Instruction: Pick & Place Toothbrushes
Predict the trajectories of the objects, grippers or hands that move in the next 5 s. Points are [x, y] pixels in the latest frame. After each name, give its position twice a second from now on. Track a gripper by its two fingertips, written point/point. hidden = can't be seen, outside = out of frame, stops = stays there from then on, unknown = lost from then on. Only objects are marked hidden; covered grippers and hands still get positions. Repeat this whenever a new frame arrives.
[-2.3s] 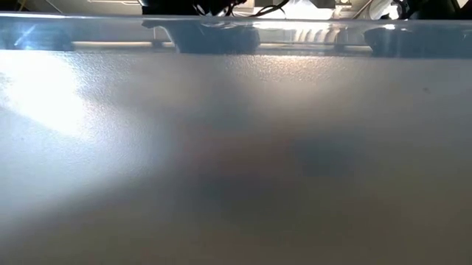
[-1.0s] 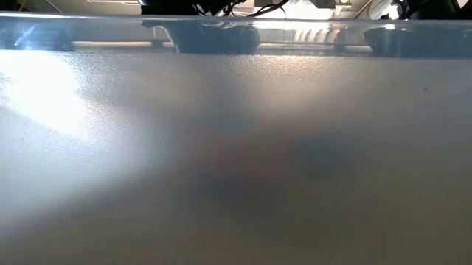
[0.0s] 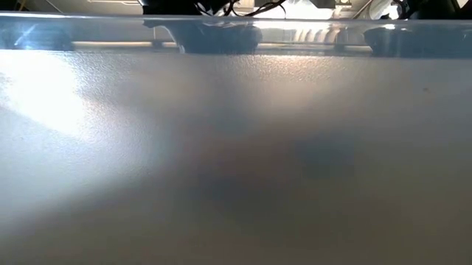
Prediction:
left gripper: [212, 125]/[241, 125] [212, 124]/[242, 124] [214, 121]/[240, 121] [215, 119]/[237, 119] [212, 110]/[227, 110] [188, 92]/[203, 92] [128, 83]/[143, 83] [88, 77]/[103, 77] outside outside outside

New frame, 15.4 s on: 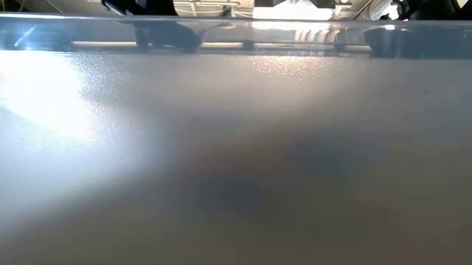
left gripper: [144, 50]/[188, 53] [171, 79]/[213, 76] [178, 98]/[218, 96] [180, 115]/[218, 114] [182, 123]/[218, 123] [184, 124]/[218, 124] [184, 118]/[210, 118] [173, 101]/[192, 101] [155, 88]/[171, 88] [147, 85]/[162, 85] [147, 85]/[162, 85]

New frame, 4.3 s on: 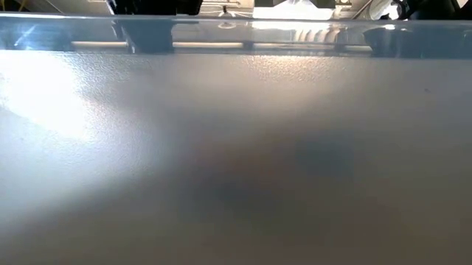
left gripper: [147, 85]/[162, 85] [147, 85]/[162, 85] [140, 90]/[155, 90] [129, 98]/[143, 98] [115, 105]/[130, 105] [98, 109]/[113, 109] [81, 113]/[96, 113] [77, 114]/[92, 114] [77, 114]/[92, 114] [85, 96]/[100, 96] [141, 67]/[155, 67]

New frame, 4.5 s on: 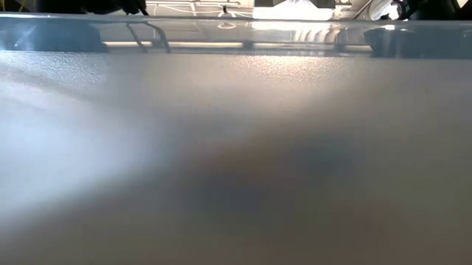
packaged toothbrush: hidden hidden [209, 44] [219, 45] [236, 45] [249, 45] stops
left gripper: [85, 96]/[100, 96] [141, 67]/[155, 67] [197, 38]/[210, 39] [228, 26]/[239, 28] [241, 26]/[252, 27] [252, 26]/[263, 27] [252, 26]/[263, 27] [252, 26]/[263, 27] [248, 25]/[265, 26] [242, 24]/[267, 24] [235, 23]/[269, 21]
right gripper: outside outside outside outside outside [265, 50]/[274, 67] [244, 49]/[251, 62] [238, 51]/[244, 58] [238, 52]/[244, 58] [240, 53]/[245, 58] [242, 54]/[247, 59]

